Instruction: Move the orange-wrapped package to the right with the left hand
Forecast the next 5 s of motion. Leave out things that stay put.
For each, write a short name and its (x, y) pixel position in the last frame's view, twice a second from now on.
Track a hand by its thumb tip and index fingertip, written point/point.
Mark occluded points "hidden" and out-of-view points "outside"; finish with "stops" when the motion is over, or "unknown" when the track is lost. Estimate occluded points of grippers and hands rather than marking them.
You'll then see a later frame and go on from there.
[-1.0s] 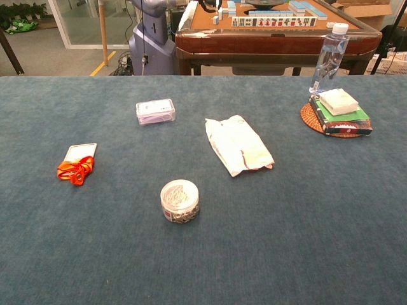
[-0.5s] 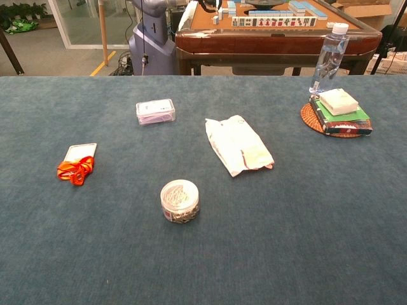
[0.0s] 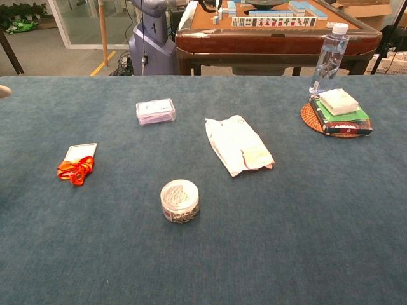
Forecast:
card package wrapped with orange lanyard: (78, 163) (78, 163) (78, 163) (78, 163) (79, 163) (100, 162) (126, 165) (134, 165) stops
left robot hand: (0, 162)/(11, 93) (32, 165)/(63, 97) (60, 160)/(88, 99) (71, 154)/(96, 97) (76, 158)/(104, 103) (99, 162)/(126, 109) (125, 163)/(153, 109) (141, 160)/(170, 106) (116, 149)/(146, 90) (123, 164)/(152, 107) (130, 168)/(160, 112)

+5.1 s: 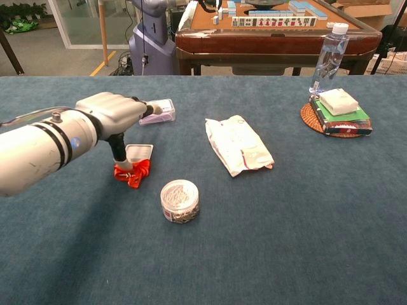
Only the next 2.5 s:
card package wrapped with orange lanyard: (135, 164) (144, 160) (157, 155) stops
left robot hand: (132, 168)/(162, 111) (145, 164)/(176, 107) (160, 158)/(190, 102) (139, 147)/(170, 87) (99, 139)/(131, 76) outside

